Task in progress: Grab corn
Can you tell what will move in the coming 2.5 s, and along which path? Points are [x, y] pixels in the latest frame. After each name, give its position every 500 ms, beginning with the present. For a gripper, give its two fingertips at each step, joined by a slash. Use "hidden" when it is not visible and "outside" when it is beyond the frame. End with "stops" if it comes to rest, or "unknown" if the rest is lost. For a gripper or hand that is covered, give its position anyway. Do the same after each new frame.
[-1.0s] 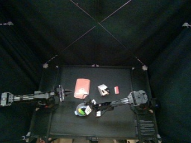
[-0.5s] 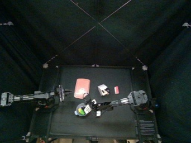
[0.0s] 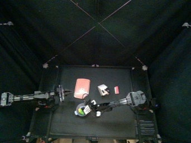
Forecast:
robot's right gripper: [81, 109]/[85, 105] [81, 113]/[84, 108] stops

